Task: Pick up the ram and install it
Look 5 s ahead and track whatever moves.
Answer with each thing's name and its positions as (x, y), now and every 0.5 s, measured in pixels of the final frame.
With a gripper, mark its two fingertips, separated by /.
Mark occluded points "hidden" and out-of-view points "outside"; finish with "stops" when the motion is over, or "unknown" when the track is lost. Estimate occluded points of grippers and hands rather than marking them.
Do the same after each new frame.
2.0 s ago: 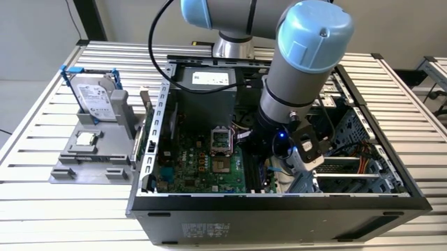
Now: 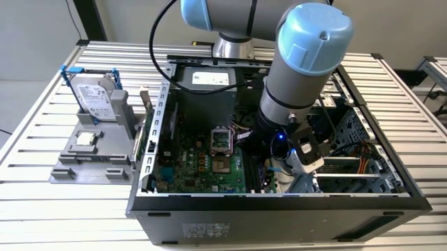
gripper: (260, 162)/(260, 162) (280, 160)/(242, 158) (283, 154)/(243, 152) (285, 149)/(244, 146) (264, 151)/(264, 151) stops

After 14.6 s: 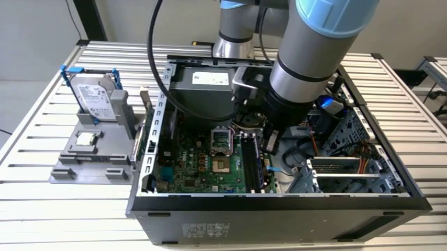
gripper: (265, 148)/(265, 148) (265, 148)/(265, 148) (265, 148)/(265, 148) (264, 148)/(264, 148) (264, 149)/(264, 149) (265, 149)/(265, 149) (264, 151)/(264, 151) (262, 153)/(262, 153) (260, 156)/(260, 156) stops

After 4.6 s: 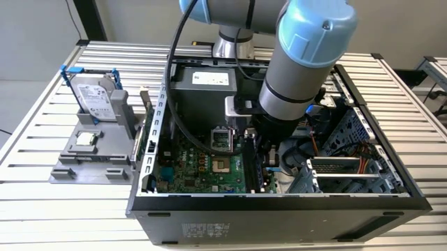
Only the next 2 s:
gripper: (258, 159)/(258, 159) (258, 156)/(258, 156) (261, 150)/(261, 150) (263, 144)/(263, 144) (265, 137)/(265, 137)

